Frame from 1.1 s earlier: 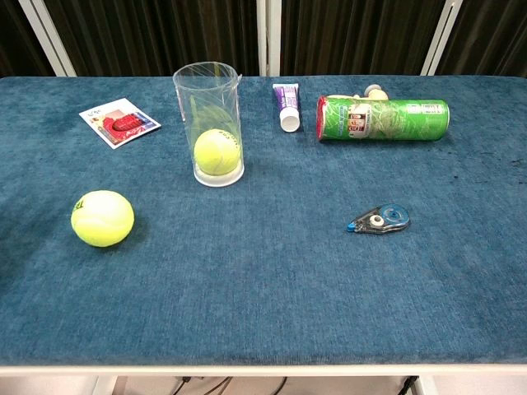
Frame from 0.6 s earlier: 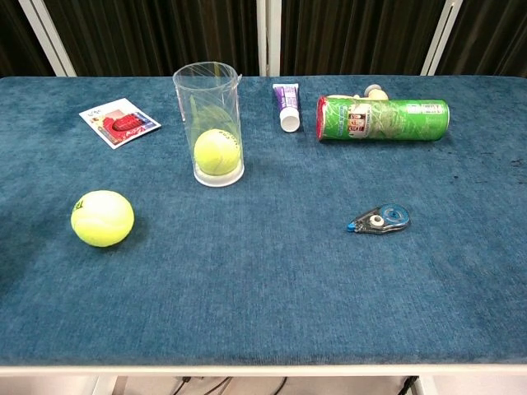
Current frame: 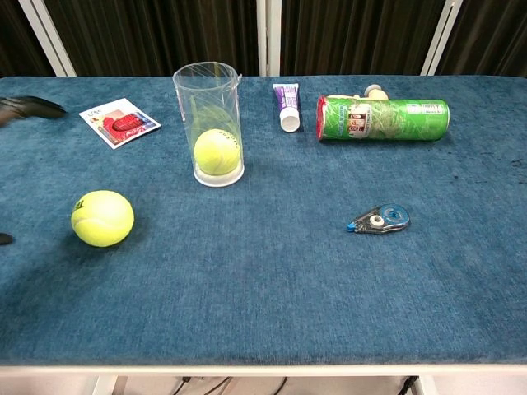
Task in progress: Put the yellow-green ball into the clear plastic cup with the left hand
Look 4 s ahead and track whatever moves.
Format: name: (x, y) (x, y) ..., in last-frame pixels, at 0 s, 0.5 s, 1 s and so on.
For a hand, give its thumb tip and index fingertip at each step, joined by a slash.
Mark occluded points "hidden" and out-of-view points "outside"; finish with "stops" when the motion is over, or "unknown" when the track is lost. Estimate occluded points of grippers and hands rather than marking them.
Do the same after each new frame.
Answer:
yellow-green tennis ball: (102, 218) (102, 218) (96, 212) (81, 93) (136, 16) (202, 45) (209, 99) (210, 112) (210, 113)
white and black robot hand: (12, 239)/(65, 113) (90, 256)/(140, 167) (105, 247)/(134, 192) (98, 128)/(116, 78) (152, 55)/(170, 0) (208, 64)/(231, 7) (188, 66)/(218, 10) (166, 49)/(194, 0) outside

